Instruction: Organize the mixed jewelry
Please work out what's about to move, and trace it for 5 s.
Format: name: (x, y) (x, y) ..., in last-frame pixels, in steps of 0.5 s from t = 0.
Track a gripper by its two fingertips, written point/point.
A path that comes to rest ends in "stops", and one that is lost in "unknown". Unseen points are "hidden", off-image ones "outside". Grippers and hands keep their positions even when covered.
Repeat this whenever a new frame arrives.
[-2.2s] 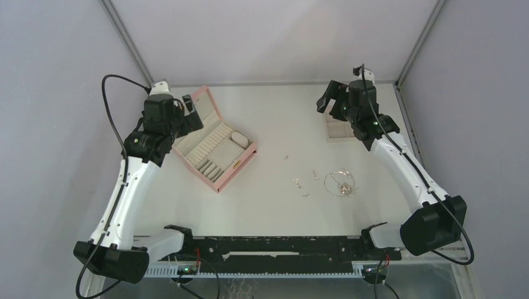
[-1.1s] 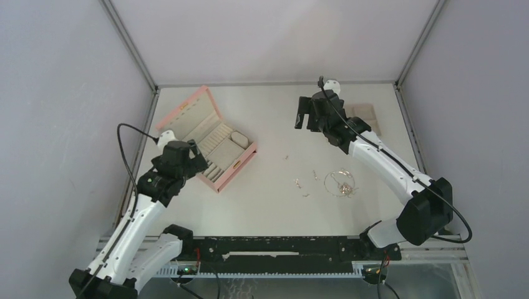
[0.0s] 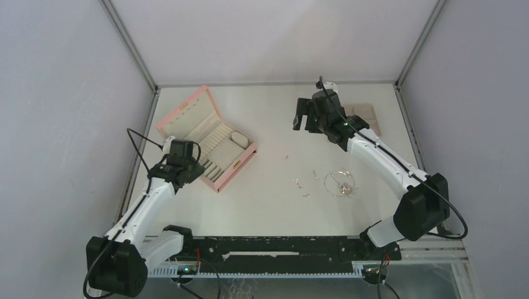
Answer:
pink jewelry box: (207, 139) (207, 138) (213, 134) (226, 129) (241, 127) stops
robot's left gripper: (197, 173)/(200, 170) (199, 172)/(199, 172) (202, 167)/(202, 167) (220, 156)/(220, 156) (223, 154)/(229, 153) (214, 146)/(226, 145) (202, 130)/(218, 128) stops
robot's right gripper: (297, 122)/(319, 124) (298, 123)/(319, 125) (300, 124)/(321, 126) (303, 125)/(325, 128) (315, 128)/(336, 134) (308, 131)/(326, 135) (291, 152)/(301, 154) (285, 153)/(291, 154) (288, 154)/(291, 155) (290, 155)/(292, 155) (285, 153)/(289, 154)

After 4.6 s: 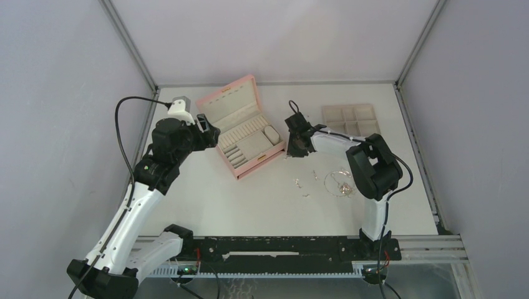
small metal earring: (287, 157) (287, 157) (287, 157) hidden hidden hidden (277, 142) (272, 144) stops
robot's left gripper: (202, 131)/(219, 129) (202, 133)/(220, 131) (202, 133)/(220, 131) (202, 133)/(220, 131) (201, 133)/(221, 131) (224, 134)/(239, 133) (245, 142)/(255, 141) (258, 137)/(263, 137) (266, 141)/(269, 140) stops
robot's right gripper: (290, 155)/(292, 155) (285, 153)/(288, 154) (287, 156)/(290, 156) (288, 156)/(290, 157) (293, 155)/(293, 155) (289, 141)/(289, 141) (278, 140)/(278, 140) (274, 142)/(274, 142) stops

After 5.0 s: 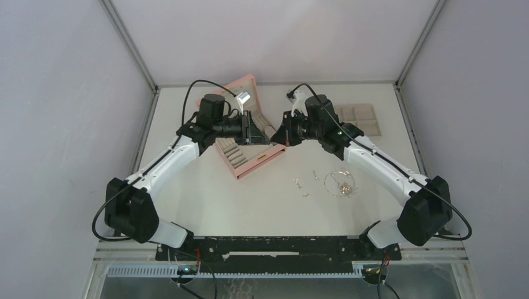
small metal earring: (270, 142) (270, 143) (269, 135) (267, 127) (265, 118) stops
robot's left gripper: (269, 142)/(270, 142) (269, 142)/(269, 142) (270, 141)/(270, 141) (265, 131)/(265, 131) (264, 117)/(264, 117) stops
robot's right gripper: (271, 140)/(271, 140) (271, 140)/(271, 140) (271, 139)/(276, 138) (283, 126)/(286, 126) (273, 117)/(277, 117) (265, 118)/(269, 116) (263, 116)/(266, 114) stops

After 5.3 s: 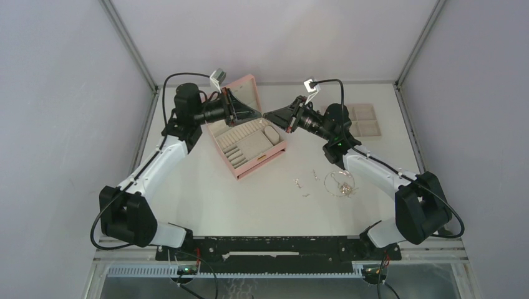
small metal earring: (263, 116) (262, 116) (262, 116) (261, 116) (261, 116) (260, 116) (261, 117) (263, 119) (269, 122) stops
robot's left gripper: (261, 114)/(261, 114) (261, 114)/(261, 114) (261, 114)/(261, 114) (261, 114)/(261, 114) (261, 114)/(261, 114) (260, 114)/(260, 114) (260, 114)/(260, 114) (259, 115)/(261, 112) (241, 118)/(246, 114) (216, 148)/(224, 144) (220, 156)/(225, 154)
robot's right gripper: (264, 115)/(264, 115) (264, 114)/(264, 114) (263, 116)/(264, 115) (262, 115)/(263, 114) (262, 115)/(263, 114) (263, 115)/(263, 115) (263, 114)/(263, 114) (265, 119)/(265, 119) (272, 120)/(272, 120) (275, 124)/(275, 124) (276, 124)/(276, 124)

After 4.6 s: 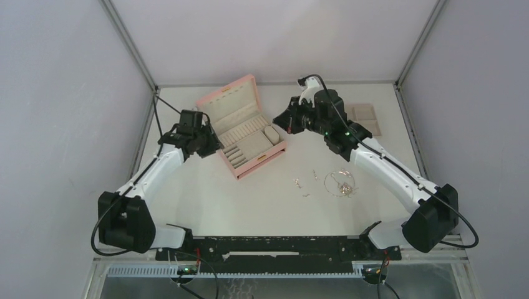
pink jewelry box: (241, 126) (241, 126) (245, 128) (257, 135) (264, 141) stops
small metal earring: (272, 121) (273, 124) (274, 129) (276, 136) (278, 144) (281, 156) (279, 159) (276, 157) (275, 154) (278, 152) (279, 153)
robot's left gripper: (215, 150)/(223, 146) (223, 156)/(226, 154) (226, 156)/(226, 156) (239, 162)/(239, 162) (239, 157)/(242, 157) (236, 154)/(240, 154) (231, 154)/(235, 154) (229, 159)/(233, 159) stops
robot's right gripper: (274, 121)/(274, 121) (276, 124)/(276, 124) (276, 127)/(276, 127) (278, 135)/(278, 135) (281, 140)/(281, 140) (284, 155)/(284, 155) (280, 157)/(280, 157) (278, 158)/(278, 158) (279, 152)/(279, 152) stops

